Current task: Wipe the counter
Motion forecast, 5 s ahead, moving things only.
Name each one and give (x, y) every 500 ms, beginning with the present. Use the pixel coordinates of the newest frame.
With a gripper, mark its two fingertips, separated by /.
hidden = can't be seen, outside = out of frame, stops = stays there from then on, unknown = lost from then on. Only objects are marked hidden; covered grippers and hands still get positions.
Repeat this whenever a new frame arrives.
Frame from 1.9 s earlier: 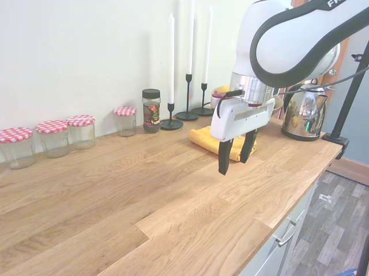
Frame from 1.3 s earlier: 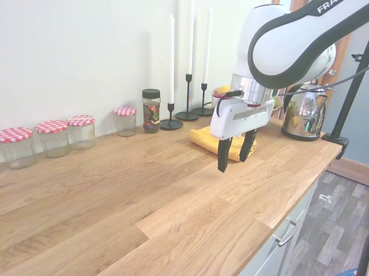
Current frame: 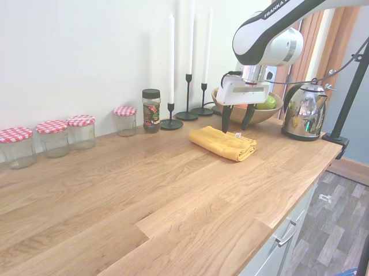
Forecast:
robot gripper: (224, 132)/(243, 129) (225, 137)/(244, 134) (224, 142)/(242, 138) (225, 142)/(239, 139) (229, 142)/(237, 140) (232, 142)/(235, 141) (234, 138)/(236, 138) (233, 136)/(238, 136) (229, 140)/(241, 138) (227, 141)/(244, 138) (226, 144)/(244, 140)

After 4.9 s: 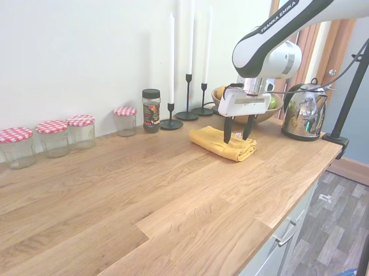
folded yellow towel: (223, 143) (223, 143) (222, 144) (221, 143) (220, 143) (207, 147) (173, 161) (140, 176) (143, 173) (147, 171) (159, 163)
robot gripper: (227, 143)/(244, 139) (226, 148)/(244, 143) (226, 148)/(242, 144) (228, 148)/(239, 144) (229, 148)/(236, 144) (217, 152)/(224, 148) (185, 166)/(192, 161) (153, 182)/(161, 176) (156, 179)/(164, 174) (160, 176)/(167, 171) (172, 169)/(179, 164)

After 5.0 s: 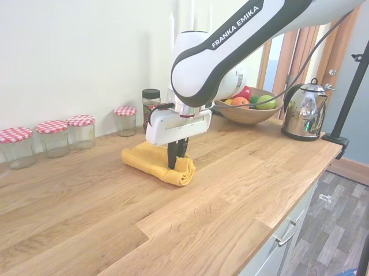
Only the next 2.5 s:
folded yellow towel: (159, 163) (204, 146) (221, 142) (223, 142) stops
robot gripper: (172, 169)/(179, 164) (214, 151)/(220, 147) (231, 147)/(237, 143) (231, 145)/(241, 141) (231, 142)/(245, 139) (232, 140)/(248, 137)

